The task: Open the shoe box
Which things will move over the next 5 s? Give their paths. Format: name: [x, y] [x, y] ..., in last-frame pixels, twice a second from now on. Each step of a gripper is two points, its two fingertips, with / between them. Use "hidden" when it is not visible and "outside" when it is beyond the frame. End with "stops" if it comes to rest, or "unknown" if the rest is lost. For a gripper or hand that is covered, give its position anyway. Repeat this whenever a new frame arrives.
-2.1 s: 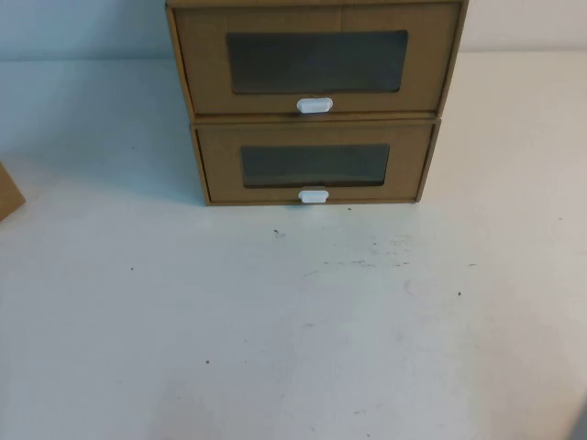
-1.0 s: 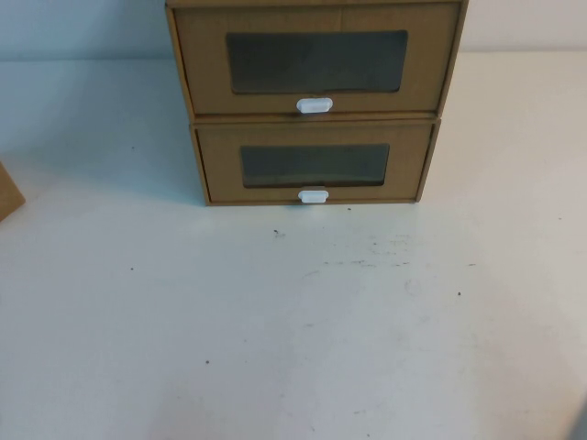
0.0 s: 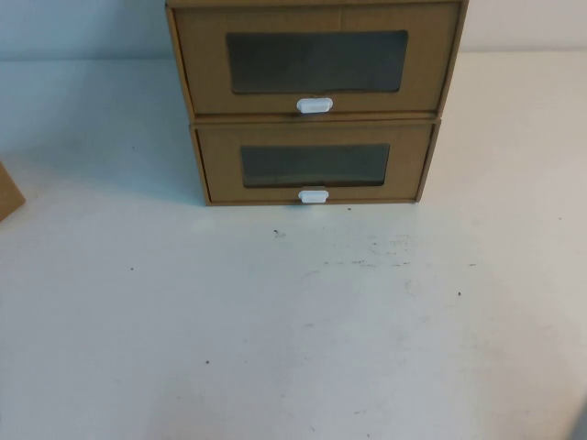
right gripper: outside outside outside outside outside outside outside [577, 186]/[573, 201] [462, 208]/[464, 223] [452, 210]/[456, 227] [457, 129]/[455, 155]

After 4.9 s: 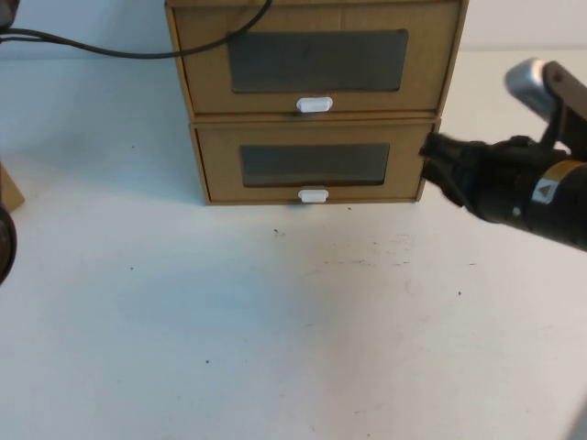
right gripper: [424, 149]/[425, 171] [523, 89]/[515, 122] outside [507, 164]/[506, 178] [386, 154]/[387, 169] [333, 144]/[343, 160] [333, 137]/[337, 148] [319, 109]/[330, 125] [311, 144]/[318, 157] [323, 178]/[323, 189] [293, 166]/[294, 174]

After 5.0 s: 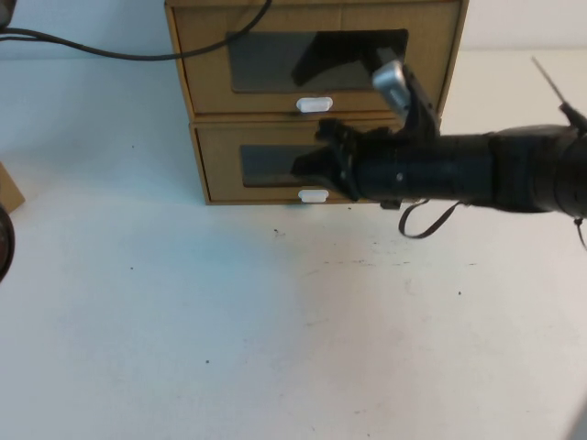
brown cardboard shoe box with window: [316, 60] [316, 60] [316, 60] [315, 59] [314, 58] [313, 58] [312, 58] [311, 61] [312, 73] [304, 84] [309, 99]
brown cardboard shoe box with window: [315, 161] [315, 161] [315, 161] [314, 161] [312, 161] [311, 160] [311, 160] [311, 163] [310, 188] [304, 206] [305, 209]
right gripper: [293, 166]/[294, 174] [311, 150]/[313, 159] [314, 115]/[326, 131] [310, 108]/[323, 125] [305, 107]/[317, 124] [300, 106]/[311, 123] [300, 108]/[307, 122] [302, 119]/[307, 131] [306, 144]/[312, 156] [300, 165]/[305, 178] [312, 195]/[317, 208]

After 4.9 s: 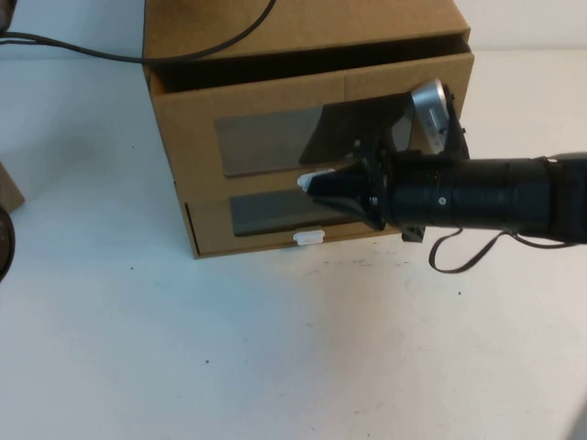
brown cardboard shoe box with window: [306, 94] [319, 117] [323, 137] [311, 149] [300, 160] [299, 167] [321, 185] [315, 196] stops
right gripper: [308, 186]/[313, 198] [329, 232]/[335, 246] [339, 286]/[344, 299] [336, 306]/[341, 319] [332, 326]/[338, 340] [334, 337]/[339, 352] [369, 378]/[369, 395] [361, 395]/[361, 412] [359, 396]/[359, 414] outside outside

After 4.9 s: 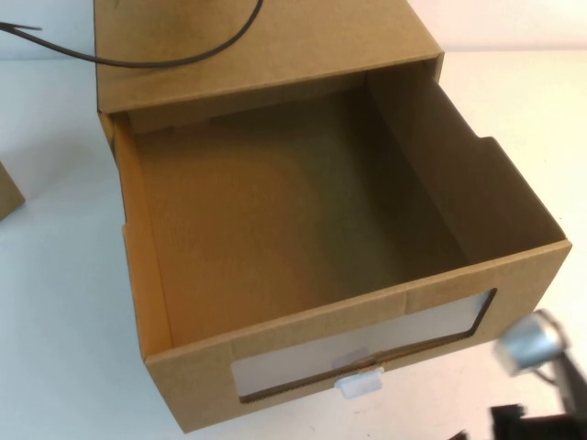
right gripper: outside [481, 346]/[473, 368] outside outside outside outside [566, 91]/[553, 115] [419, 181]/[412, 198] [480, 142]/[470, 159] [524, 110]/[512, 127] outside

